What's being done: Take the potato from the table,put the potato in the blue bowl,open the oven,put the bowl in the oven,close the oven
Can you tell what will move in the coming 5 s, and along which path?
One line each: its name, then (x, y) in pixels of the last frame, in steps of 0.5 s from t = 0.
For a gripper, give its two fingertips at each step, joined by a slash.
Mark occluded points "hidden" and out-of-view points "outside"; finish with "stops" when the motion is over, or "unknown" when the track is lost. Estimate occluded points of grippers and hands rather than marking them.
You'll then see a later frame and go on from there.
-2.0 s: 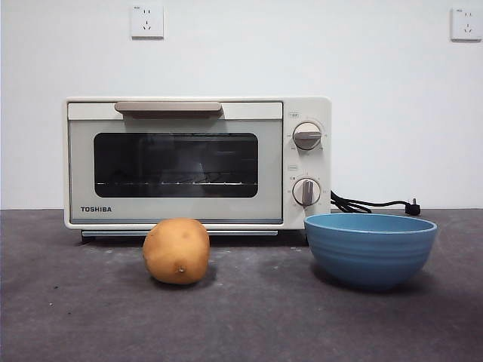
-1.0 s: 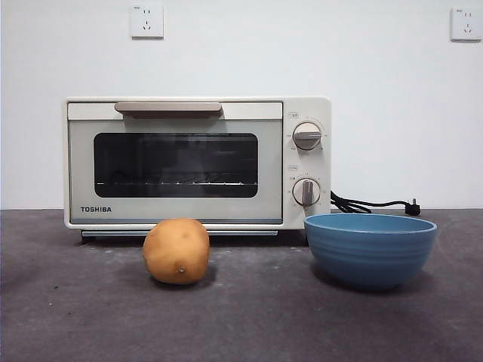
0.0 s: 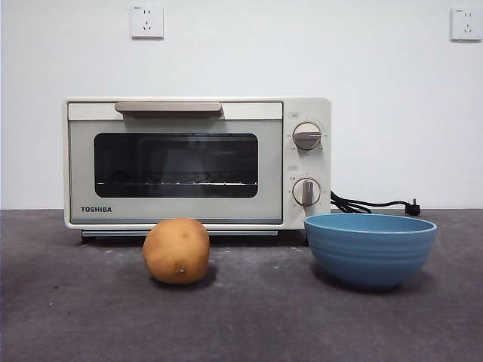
orange-brown potato: (177, 251) (177, 251) (177, 251) (177, 251) (177, 251) (176, 251) (201, 232) (325, 134) (353, 203) (361, 242) (361, 244)
right gripper: outside outside (309, 0)/(366, 31) (212, 21)/(285, 87) (147, 139)/(229, 167) (136, 242)/(216, 247) (171, 226)/(231, 223) (297, 130)/(350, 125) (323, 203)/(372, 201) (323, 236)/(379, 237) (340, 153)/(404, 163)

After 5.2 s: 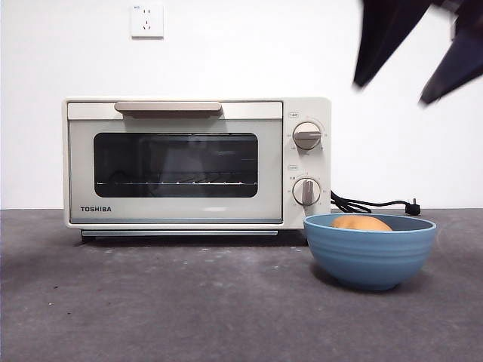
orange-brown potato: (361, 244) (361, 244) (361, 244) (361, 244) (361, 244) (361, 244) (361, 244) (361, 244) (365, 242) hidden (209, 137)
blue bowl: (371, 250) (371, 250) (371, 250) (371, 250) (371, 250) (371, 250) (371, 250) (371, 250) (374, 250) (333, 186) (239, 146)
oven door with glass window: (175, 162) (175, 162) (175, 162) (174, 162) (171, 162) (157, 194) (154, 237) stops
left gripper: outside (97, 35)/(100, 30) (140, 78)/(143, 75) (154, 104)/(158, 100) (158, 106)/(163, 102) (120, 169)/(126, 165) (108, 42)/(114, 38) outside outside outside outside
right gripper: (358, 86)/(424, 103) (417, 17)/(476, 47) (440, 3)/(481, 34) (441, 4)/(481, 34) (443, 6)/(481, 35) (448, 15)/(481, 42) (430, 107)/(481, 122) (407, 201)/(464, 210) (415, 234)/(440, 236) (385, 177)/(395, 176) (287, 145)/(294, 145)

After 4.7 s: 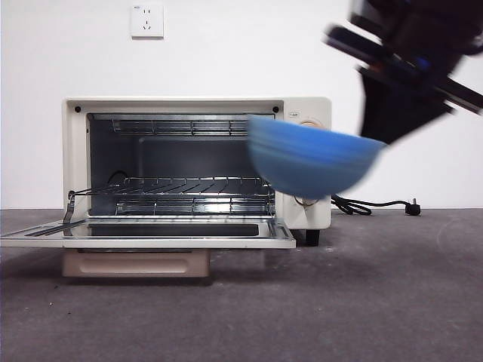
orange-brown potato: hidden (209, 137) (211, 155) (214, 158) (215, 161) (215, 161) (215, 161) (215, 161) hidden hidden hidden
blue bowl: (313, 157) (209, 142) (211, 160) (214, 164) (216, 166) (216, 166) (216, 166) (217, 160) (220, 154) stops
oven door with glass window: (154, 237) (154, 237) (154, 237) (154, 237) (154, 237) (154, 237) (154, 237) (155, 218) (165, 178) (175, 162) (175, 162)
left gripper: outside outside outside outside outside outside outside (22, 248)/(27, 242) (52, 184)/(56, 178) (68, 129)/(72, 123) (47, 63)/(52, 58)
right gripper: (369, 149)/(378, 149) (253, 143)/(259, 144) (251, 153)/(259, 155) (256, 125)/(279, 131) (260, 109)/(291, 117) outside outside outside outside outside outside

